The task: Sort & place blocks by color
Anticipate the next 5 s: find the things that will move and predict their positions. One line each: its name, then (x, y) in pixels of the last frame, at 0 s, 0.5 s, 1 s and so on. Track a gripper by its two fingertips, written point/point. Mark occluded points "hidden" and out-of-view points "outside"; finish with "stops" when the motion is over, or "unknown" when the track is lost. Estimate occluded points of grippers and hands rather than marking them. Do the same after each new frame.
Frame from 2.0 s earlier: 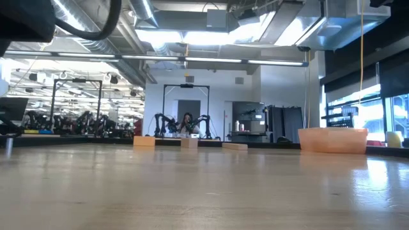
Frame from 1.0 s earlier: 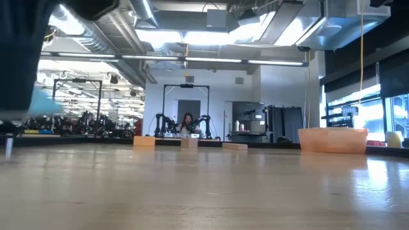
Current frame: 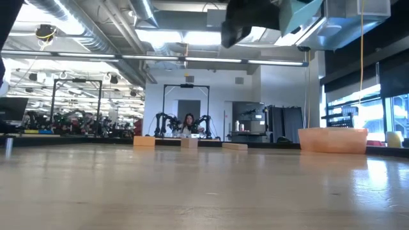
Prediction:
robot's left gripper: (299, 21)/outside outside outside outside outside outside outside outside outside (278, 32)/(281, 7) (247, 59)/(248, 45)

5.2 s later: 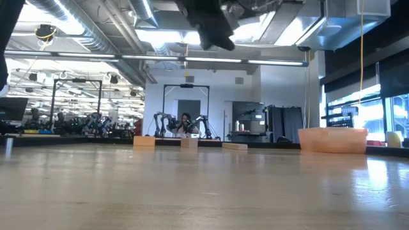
robot's left gripper: (231, 47)/(229, 36) (201, 16)/(198, 7) (199, 11)/(195, 1) (197, 8)/outside (170, 43)/(171, 38) (159, 65)/(164, 62) (160, 100)/(163, 98) (156, 119)/(154, 119) (153, 132)/(150, 131) (153, 138)/(150, 138) (153, 146)/(150, 146)
robot's right gripper: outside outside outside outside outside outside/(322, 1) (273, 22)/(286, 28) (251, 29)/(261, 36) (248, 47)/(258, 53) stops

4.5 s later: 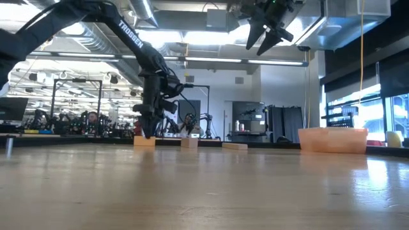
orange block: (144, 141) (144, 141) (148, 135) (180, 88) (199, 45) (203, 25) (204, 24) (208, 29) (211, 33) (215, 36) (233, 40)
robot's left gripper: (153, 138)/(150, 138) (153, 146)/(150, 146) (157, 139)/(155, 139) (194, 89)/(194, 86) (211, 38)/(209, 32) (212, 17)/(207, 10) (214, 15)/(209, 10) (220, 20)/(215, 15) (224, 17)/(220, 12) (225, 26)/(221, 19) (217, 40)/(214, 36)
robot's right gripper: (247, 50)/(257, 56) (247, 50)/(257, 55) (248, 51)/(256, 55) (249, 69)/(250, 69) (240, 72)/(240, 76) (217, 46)/(219, 56) (208, 35)/(211, 45) (205, 27)/(206, 38) (203, 29)/(206, 39) (204, 32)/(205, 38) (212, 33)/(214, 39)

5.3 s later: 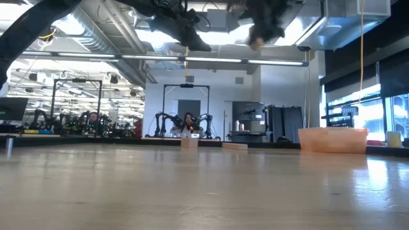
orange block: (257, 43) (323, 74) (332, 116) (332, 121) hidden hidden hidden hidden hidden hidden hidden
robot's left gripper: (212, 48)/(210, 45) (213, 47)/(211, 44) (213, 47)/(212, 43) (213, 47)/(212, 43) (208, 57)/(207, 55) (194, 100)/(189, 100) (195, 124)/(186, 128) (196, 133)/(187, 138) (196, 139)/(188, 143) (196, 145)/(190, 148) (187, 144)/(181, 145)
robot's right gripper: (245, 46)/(250, 49) (316, 82)/(323, 80) (325, 125)/(333, 125) (323, 128)/(336, 127) (312, 118)/(327, 119) (273, 77)/(283, 82) (269, 74)/(279, 79) stops

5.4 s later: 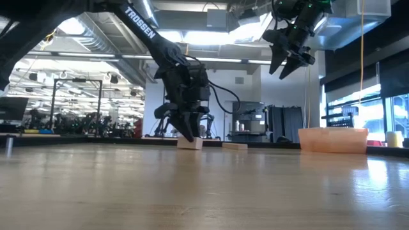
thick wooden block: (190, 143) (191, 143) (191, 143) (189, 142) (181, 135) (190, 113) (199, 91) (208, 72) (215, 63) (218, 60) (225, 81)
robot's left gripper: (192, 144)/(186, 144) (193, 145)/(188, 145) (193, 145)/(188, 145) (193, 145)/(189, 145) (187, 135)/(184, 134) (190, 112)/(188, 109) (203, 83)/(201, 78) (215, 68)/(213, 62) (222, 58)/(219, 52) (226, 54)/(223, 47) (227, 54)/(225, 48)
robot's right gripper: (270, 74)/(279, 79) (270, 74)/(279, 79) (270, 74)/(279, 79) (270, 74)/(279, 79) (269, 73)/(276, 78) (267, 64)/(264, 69) (245, 59)/(238, 57) (232, 61)/(224, 56) (230, 60)/(222, 55) stops

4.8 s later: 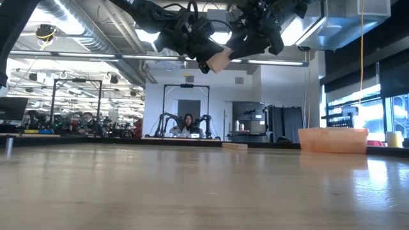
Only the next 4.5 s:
thick wooden block: (219, 60) (234, 113) (241, 138) (246, 142) (249, 144) (249, 144) (249, 144) (248, 144) (243, 132) (238, 106)
robot's left gripper: (227, 54)/(224, 48) (228, 54)/(225, 48) (227, 54)/(225, 50) (224, 64)/(223, 61) (215, 73)/(215, 70) (212, 74)/(212, 72) (212, 74)/(212, 72) (212, 74)/(212, 72) (210, 80)/(211, 78) (209, 85)/(210, 85)
robot's right gripper: (230, 58)/(221, 54) (227, 60)/(218, 56) (225, 59)/(218, 55) (231, 70)/(227, 67) (240, 84)/(246, 88) (248, 122)/(256, 124) (247, 139)/(255, 140) (251, 150)/(256, 149) (248, 141)/(252, 142) (247, 105)/(249, 107)

